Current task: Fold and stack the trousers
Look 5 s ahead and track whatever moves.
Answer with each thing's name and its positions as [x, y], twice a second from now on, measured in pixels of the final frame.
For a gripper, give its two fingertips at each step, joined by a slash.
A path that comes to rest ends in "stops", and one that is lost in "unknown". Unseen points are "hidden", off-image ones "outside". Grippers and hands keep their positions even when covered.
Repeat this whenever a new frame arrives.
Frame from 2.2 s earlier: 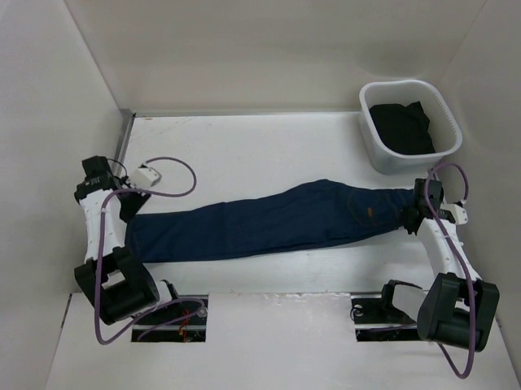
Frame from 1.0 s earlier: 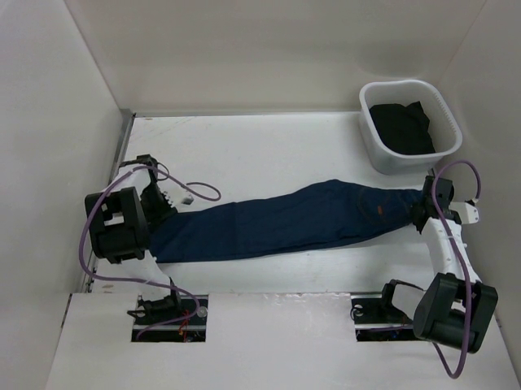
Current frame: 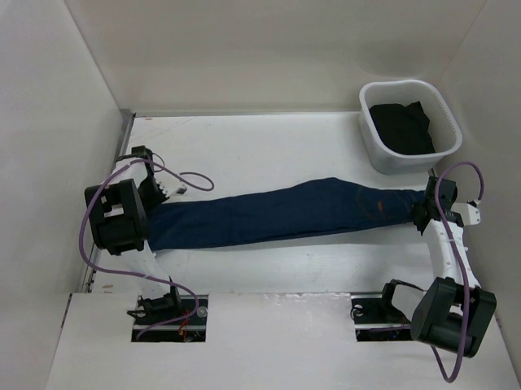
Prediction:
robot's left gripper: [144, 215]/[144, 217] [132, 204]/[136, 209] [148, 207]/[152, 214] [147, 211]/[151, 217] [147, 210]/[148, 211] [142, 196]/[143, 197] [131, 195]/[133, 198] [123, 186]/[127, 191] [170, 180]/[173, 187] [173, 192]/[177, 199] [166, 194]/[170, 201]
robot's right gripper: [421, 213]/[421, 214] [422, 211]/[422, 212] [422, 210]/[422, 212] [421, 211]/[422, 213] [421, 211]/[422, 213] [421, 213]/[422, 218] [410, 207]/[416, 225] [398, 229]/[400, 237] [416, 237]/[416, 249] [420, 221]/[423, 246] [414, 225]/[417, 244]

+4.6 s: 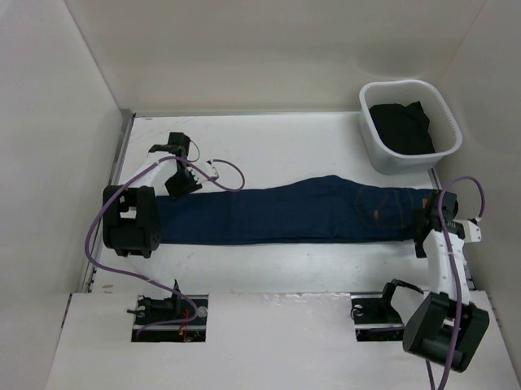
dark blue jeans: [284, 213] [284, 213] [285, 213] [288, 215] [291, 219] [271, 220] [259, 222] [254, 226] stops
robot's left gripper: [174, 192]/[177, 199] [165, 195]/[169, 202] [154, 198]/[158, 205] [137, 188]/[143, 196] [138, 201]/[145, 209] [147, 211]/[152, 215] [148, 210]/[153, 215] [147, 211]/[151, 215] [142, 201]/[148, 207] [207, 162]/[213, 174] [244, 225]/[248, 233]
robot's right gripper: [418, 221]/[421, 249] [414, 226]/[416, 241] [414, 230]/[414, 230] [434, 205]/[434, 205] [412, 190]/[412, 190] [332, 173]/[332, 173] [273, 212]/[273, 212] [263, 227]/[263, 227] [241, 254]/[261, 232] [310, 240]/[310, 240] [310, 239]/[320, 243]

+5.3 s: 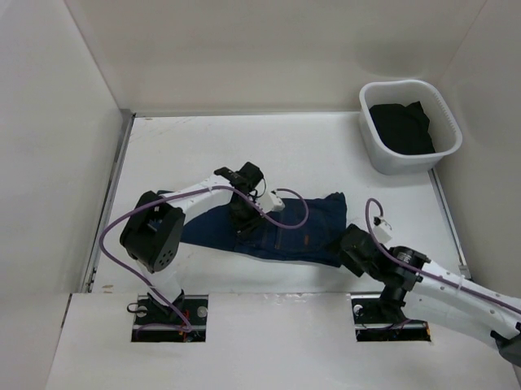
dark blue jeans: [252, 227] [252, 227] [252, 225] [263, 224] [260, 223] [245, 223] [227, 214] [209, 207] [200, 215] stops
robot's left gripper: [243, 231]/[246, 239] [237, 229]/[241, 236] [231, 225]/[235, 232] [208, 201]/[216, 210] [179, 220]/[187, 226] [181, 218]/[183, 219] [182, 214]/[184, 214] [157, 194]/[163, 194] [144, 189]/[152, 189] [147, 188]/[158, 188] [158, 210]/[169, 211]
robot's right gripper: [326, 247]/[341, 259] [335, 250]/[349, 266] [333, 258]/[333, 258] [356, 225]/[356, 225] [347, 199]/[347, 199] [304, 186]/[304, 186] [218, 179]/[218, 179] [192, 191]/[192, 191] [163, 207]/[172, 189] [201, 219]/[217, 206] [233, 231]/[253, 233]

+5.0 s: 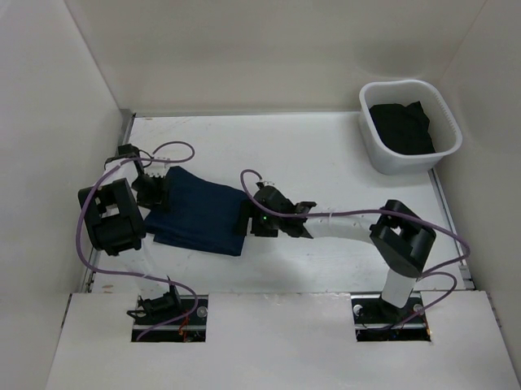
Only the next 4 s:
dark blue jeans: [197, 213] [206, 211] [261, 188] [264, 184] [267, 188] stops
robot's left gripper: [158, 209]/[169, 210] [159, 209]/[170, 210] [172, 184]/[184, 186] [186, 188]/[197, 191] [207, 191]/[217, 196] [220, 203]/[230, 210] [212, 187]/[224, 196] [121, 172]/[144, 173] [127, 181]/[149, 181]
robot's right gripper: [234, 231]/[254, 232] [240, 232]/[240, 232] [295, 204]/[297, 205] [300, 201]/[302, 201] [304, 202]/[316, 202] [321, 179]/[345, 179] [349, 166]/[379, 169] [383, 169]/[415, 177] [385, 173]/[417, 182]

